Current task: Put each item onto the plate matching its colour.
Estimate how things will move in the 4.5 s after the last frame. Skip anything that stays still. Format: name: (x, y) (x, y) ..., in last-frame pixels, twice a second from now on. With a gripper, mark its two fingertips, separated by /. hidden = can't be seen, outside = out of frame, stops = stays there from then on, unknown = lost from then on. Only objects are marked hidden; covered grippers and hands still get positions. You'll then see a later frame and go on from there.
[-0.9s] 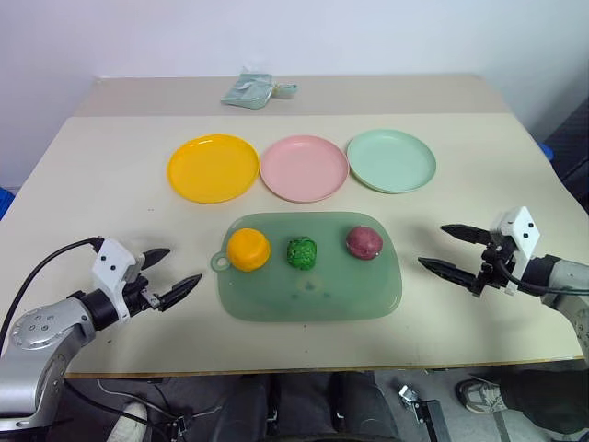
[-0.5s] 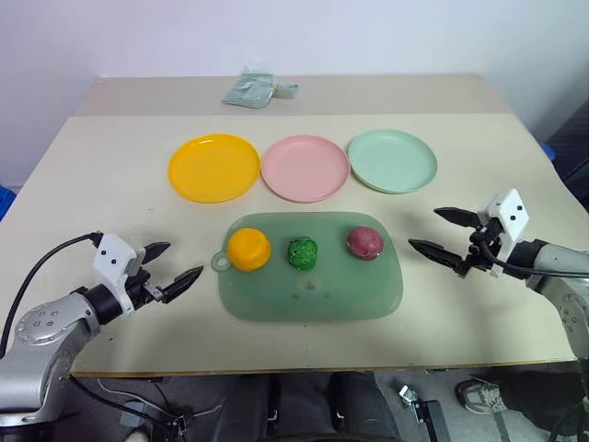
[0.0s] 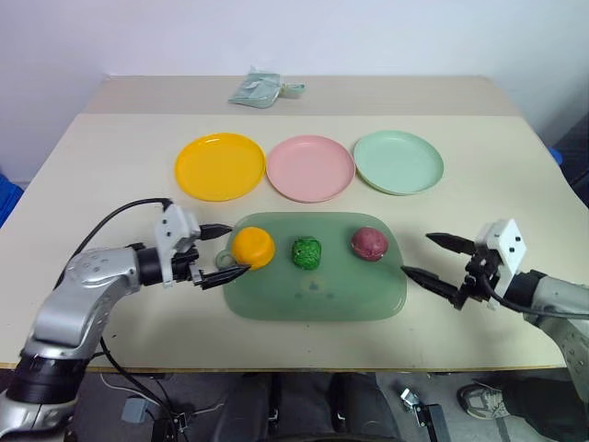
orange round fruit: (249, 250) (256, 239) (204, 158) (208, 164) (208, 164) (205, 165) stops
green bumpy vegetable: (307, 252) (307, 252) (307, 252) (307, 252) (304, 253) (375, 180) (410, 173) (414, 176) stops
reddish-purple round fruit: (369, 243) (369, 243) (369, 243) (369, 243) (369, 243) (367, 243) (366, 243) (359, 242) (312, 163) (306, 164)
left gripper: (234, 228)/(251, 266) (245, 224)/(263, 255) (191, 144)/(216, 162) (166, 132)/(199, 144) (229, 228)/(247, 266) (245, 239)/(263, 280) (249, 237)/(269, 278) (250, 236)/(271, 276) (190, 225)/(222, 250) (149, 229)/(190, 249)
right gripper: (425, 235)/(400, 267) (410, 250)/(386, 285) (388, 236)/(364, 272) (338, 215)/(315, 256) (313, 233)/(299, 266) (376, 162)/(360, 185) (398, 144)/(368, 170) (363, 227)/(348, 256) (321, 157)/(300, 173) (386, 152)/(355, 179)

